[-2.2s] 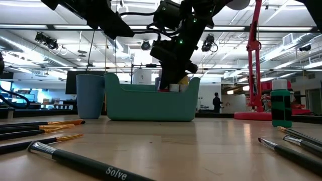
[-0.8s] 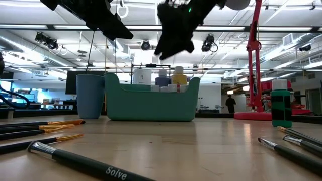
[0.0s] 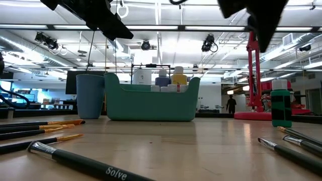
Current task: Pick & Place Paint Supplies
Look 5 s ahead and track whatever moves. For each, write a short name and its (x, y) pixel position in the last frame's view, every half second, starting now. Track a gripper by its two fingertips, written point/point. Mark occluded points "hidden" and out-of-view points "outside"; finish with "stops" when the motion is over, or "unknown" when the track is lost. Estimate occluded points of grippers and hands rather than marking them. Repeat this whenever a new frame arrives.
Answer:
green paint bottle: (281, 104) (281, 104) (281, 104) (280, 106) (268, 119) (268, 119) (253, 119) (233, 118) (216, 119) (179, 121) (150, 120)
robot's left gripper: (132, 36)/(128, 32) (132, 37)/(128, 31) (129, 40)/(125, 35) (130, 40)/(126, 35) (130, 40)/(126, 35) (130, 40)/(126, 35) (131, 38)/(127, 33) (131, 38)/(127, 33) (132, 39)/(128, 35) (134, 41)/(128, 35) (129, 108)/(113, 108)
robot's right gripper: (266, 49)/(265, 53) (272, 51)/(273, 52) (274, 61)/(275, 61) (278, 88)/(280, 87) (251, 83)/(252, 85) (285, 111)/(272, 108) (279, 121)/(265, 117) (255, 124)/(240, 118) (224, 106)/(216, 102) (182, 54)/(182, 58) (180, 49)/(179, 53)

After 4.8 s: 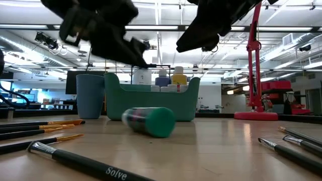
green paint bottle: (149, 121) (152, 117) (152, 117) (150, 120) (151, 103) (152, 80) (150, 77) (149, 92) (150, 100) hidden hidden
red paint bottle: (165, 102) (165, 102) (165, 102) (165, 102) (165, 102) (165, 102) (165, 102) (166, 102) (171, 102) (178, 103) (178, 103)
teal plastic caddy: (151, 100) (151, 100) (151, 100) (151, 100) (151, 100) (151, 100) (151, 100) (153, 100) (158, 100) (167, 100) (167, 100)
robot's left gripper: (145, 70)/(135, 67) (128, 123)/(112, 123) (134, 122)/(118, 123) (138, 125)/(119, 128) (132, 117)/(120, 120) (145, 57)/(138, 64) (150, 64)/(141, 70) (152, 78)/(142, 83) (159, 78)/(150, 83) (163, 46)/(159, 55) (140, 20)/(138, 22)
robot's right gripper: (178, 47)/(178, 51) (181, 50)/(180, 54) (181, 51)/(180, 54) (181, 51)/(180, 54) (181, 51)/(180, 54) (186, 62)/(186, 61) (203, 76)/(203, 75) (201, 75)/(201, 74) (201, 75)/(201, 74) (189, 65)/(189, 66) (191, 36)/(189, 41)

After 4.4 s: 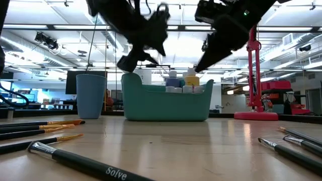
blue paint bottle: hidden hidden hidden hidden hidden hidden hidden hidden hidden (271, 70) (234, 74)
robot's left gripper: (164, 54)/(159, 63) (147, 21)/(145, 25) (123, 29)/(118, 28) (123, 36)/(118, 35) (125, 33)/(120, 32) (137, 18)/(134, 16) (140, 14)/(137, 11) stops
robot's right gripper: (195, 71)/(195, 70) (186, 46)/(185, 49) outside/(253, 9) outside outside outside outside outside outside (238, 51)/(240, 55) (167, 22)/(170, 25)

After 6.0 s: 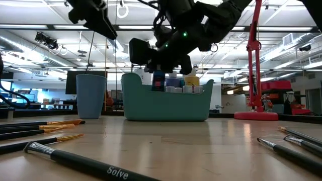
blue paint bottle: (158, 81) (159, 89) (159, 89) (163, 89) hidden hidden hidden hidden hidden hidden hidden
flat paintbrush with gold ferrule: (40, 124) (40, 124) (40, 124) (40, 124) (40, 124) (40, 124) (40, 124) (40, 124) (40, 124) (37, 123) (34, 122)
robot's left gripper: (116, 35)/(115, 38) (108, 21)/(108, 22) (108, 21)/(108, 22) (108, 21)/(108, 22) (108, 22)/(107, 23) (108, 23)/(107, 23) (106, 23)/(103, 20) (85, 51)/(82, 44) (69, 94)/(66, 89) (68, 121)/(64, 120) (70, 122)/(64, 123)
robot's right gripper: (145, 71)/(149, 72) (146, 82)/(151, 82) (146, 75)/(151, 76) (148, 71)/(152, 71) (153, 71)/(153, 71) (150, 71)/(150, 71) (148, 34)/(148, 34) (159, 9)/(160, 9) (153, 7)/(154, 7) (153, 20)/(157, 21) (153, 28)/(160, 29)

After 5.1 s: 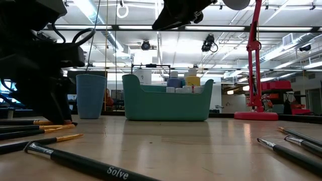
flat paintbrush with gold ferrule: (33, 122) (33, 122) (33, 122) (33, 122) (34, 121) (46, 84) (53, 24) (77, 8) (98, 34) (98, 69) (96, 82)
robot's left gripper: (69, 122)/(62, 124) (72, 107)/(63, 107) (56, 117)/(48, 119) (56, 126)/(47, 128) (61, 124)/(58, 126) (91, 76)/(90, 76) outside outside (115, 11)/(116, 11) (112, 50)/(112, 50) (111, 68)/(111, 68)
robot's right gripper: (153, 29)/(160, 29) (154, 30)/(160, 30) (154, 31)/(160, 30) (154, 30)/(160, 30) (151, 29)/(156, 30) (151, 29)/(156, 30) (160, 32)/(166, 29) (156, 27)/(163, 25) (152, 20)/(160, 19) (146, 17)/(152, 17) (145, 16)/(152, 17)

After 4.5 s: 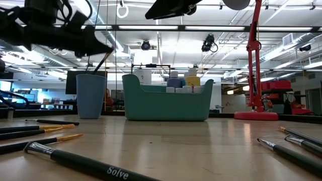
blue plastic cup: (91, 96) (88, 96) (86, 96) (85, 96) stops
flat paintbrush with gold ferrule: (98, 69) (96, 82) (94, 90) (93, 89) stops
thin black paintbrush with silver ferrule: (52, 122) (52, 122) (52, 122) (52, 122) (52, 122) (52, 122) (52, 122) (54, 122) (51, 123) (40, 126) (40, 126)
robot's left gripper: (112, 50)/(112, 50) (111, 68)/(111, 68) (111, 69)/(112, 68) (114, 38)/(116, 36) (111, 28)/(109, 24) (58, 88)/(50, 86) (39, 119)/(29, 121) (32, 125)/(26, 126) (39, 109)/(39, 109) (42, 87)/(35, 84) (41, 121)/(28, 120)
robot's right gripper: (146, 17)/(152, 17) (145, 16)/(152, 17) (145, 16)/(152, 17) (146, 17)/(152, 17) (147, 20)/(153, 21) (145, 18)/(151, 20) (145, 18)/(151, 20) (145, 18)/(151, 20) (145, 18)/(151, 20) (135, 17)/(139, 24) (134, 18)/(139, 22)

